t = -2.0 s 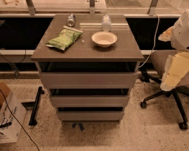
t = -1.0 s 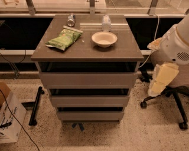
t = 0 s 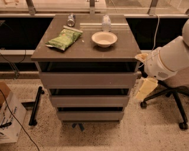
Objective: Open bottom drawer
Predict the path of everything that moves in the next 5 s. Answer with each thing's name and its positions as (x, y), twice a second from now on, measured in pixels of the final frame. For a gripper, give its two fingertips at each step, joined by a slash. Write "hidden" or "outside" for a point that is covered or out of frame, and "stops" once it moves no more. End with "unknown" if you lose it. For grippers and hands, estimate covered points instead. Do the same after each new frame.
robot gripper with yellow fingers: (136, 57)/(136, 100) (129, 65)/(130, 105) (120, 75)/(119, 116) (118, 86)/(115, 123) (118, 95)/(115, 127) (117, 96)/(114, 127) (114, 98)/(111, 128) (115, 103)/(111, 130) (116, 105)/(112, 131) (116, 105)/(111, 130) (115, 106)/(107, 130)

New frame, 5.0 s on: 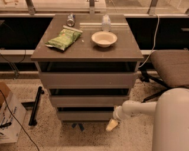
robot gripper with yellow fingers: (115, 106)/(107, 130) (113, 107)/(105, 130) (112, 108)/(104, 129) (112, 109)/(103, 128) (111, 108)/(102, 127) (111, 109)/(102, 124) (111, 110)/(103, 121) (111, 111)/(102, 123) (111, 111)/(102, 126) (111, 111)/(101, 127) (110, 112)/(103, 130)

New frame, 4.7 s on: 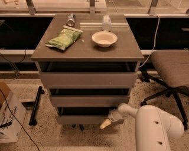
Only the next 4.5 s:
grey drawer: (90, 114) (90, 114) (90, 115) (90, 116) (90, 120) (90, 122) (89, 125) (89, 126) (89, 128) (89, 129)
robot gripper with yellow fingers: (110, 111)/(101, 128) (109, 113)/(104, 131) (110, 114)/(105, 131) (110, 117)/(107, 130) (110, 122)/(108, 131) (112, 125)/(108, 136) (112, 128)/(108, 142) (112, 130)/(108, 146) (114, 134)/(110, 150) (115, 137)/(112, 150)

